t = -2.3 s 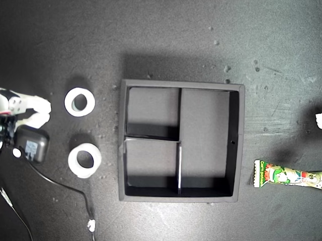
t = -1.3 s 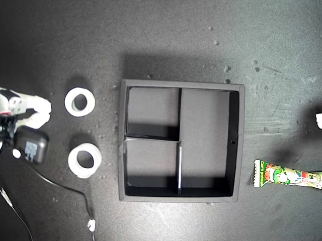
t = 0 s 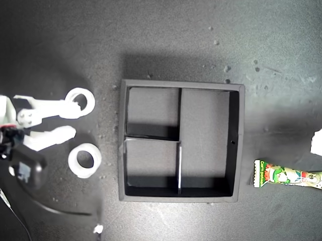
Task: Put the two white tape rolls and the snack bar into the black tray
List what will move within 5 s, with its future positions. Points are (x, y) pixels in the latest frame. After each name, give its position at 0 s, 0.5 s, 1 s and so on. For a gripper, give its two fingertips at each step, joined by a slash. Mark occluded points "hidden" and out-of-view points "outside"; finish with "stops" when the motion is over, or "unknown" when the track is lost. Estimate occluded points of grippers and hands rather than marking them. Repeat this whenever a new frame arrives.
small white tape roll: (80, 102) (83, 98) (83, 97) (76, 97) (72, 95) (81, 98) (102, 113) (104, 116) (106, 119) (107, 122) (108, 124)
left gripper: (80, 109)/(75, 131) (80, 105)/(74, 128) (85, 103)/(78, 126) (77, 101)/(77, 116) (70, 98)/(77, 110) (78, 102)/(87, 115) (100, 117)/(106, 131) (103, 120)/(108, 132) (105, 123)/(109, 135) (106, 126)/(110, 138) (107, 128)/(110, 140)
right gripper: (313, 139)/(311, 150) (311, 147)/(310, 158) (311, 147)/(310, 157) (312, 147)/(311, 158) outside (312, 166)/(313, 185) (315, 189)/(314, 201) (302, 161)/(303, 192) (291, 161)/(293, 188) (288, 171)/(289, 190) (287, 160)/(283, 181)

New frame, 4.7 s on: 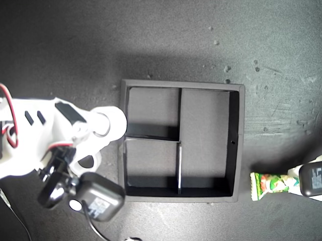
small white tape roll: (108, 124) (112, 131) (121, 151) (118, 149) (122, 151) (143, 168) (160, 170) (157, 166) (150, 163) (144, 160) (144, 160)
green wrapped snack bar: (302, 182) (296, 161) (283, 131) (299, 129) (291, 144) (266, 121) (253, 121) (240, 126) (225, 130) (214, 134) (214, 134)
left gripper: (107, 128)/(110, 140) (110, 135)/(113, 148) (120, 155)/(120, 166) (118, 153)/(116, 166) (122, 156)/(120, 168) (144, 172)/(140, 183) (161, 174)/(156, 185) (136, 159)/(131, 177) (101, 141)/(96, 168) (75, 130)/(70, 162) (83, 146)/(79, 169)
right gripper: (288, 172)/(289, 191) (280, 147)/(274, 167) (262, 114)/(252, 131) (282, 114)/(272, 129) (272, 141)/(277, 153) (244, 129)/(253, 137) (231, 132)/(241, 138) (217, 138)/(233, 145) (202, 144)/(225, 152) (190, 149)/(219, 157) outside

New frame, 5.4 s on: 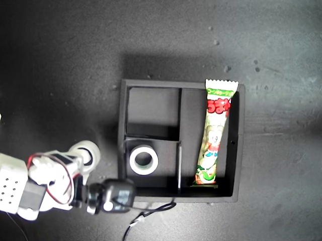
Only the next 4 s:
large white tape roll: (84, 157) (83, 137) (145, 113) (160, 112) (156, 114) stops
left gripper: (89, 159)/(86, 174) (87, 143)/(87, 156) (149, 119)/(149, 132) (161, 115)/(160, 129) (135, 108)/(132, 126) (78, 103)/(76, 117) (48, 104)/(47, 113) (51, 107)/(50, 115) (51, 110)/(50, 118)
right gripper: outside outside (318, 116)/(317, 128) (309, 128)/(308, 138) (302, 135)/(303, 144) (306, 129)/(307, 138) (314, 122)/(315, 131) (317, 122)/(318, 131) (319, 122)/(319, 131)

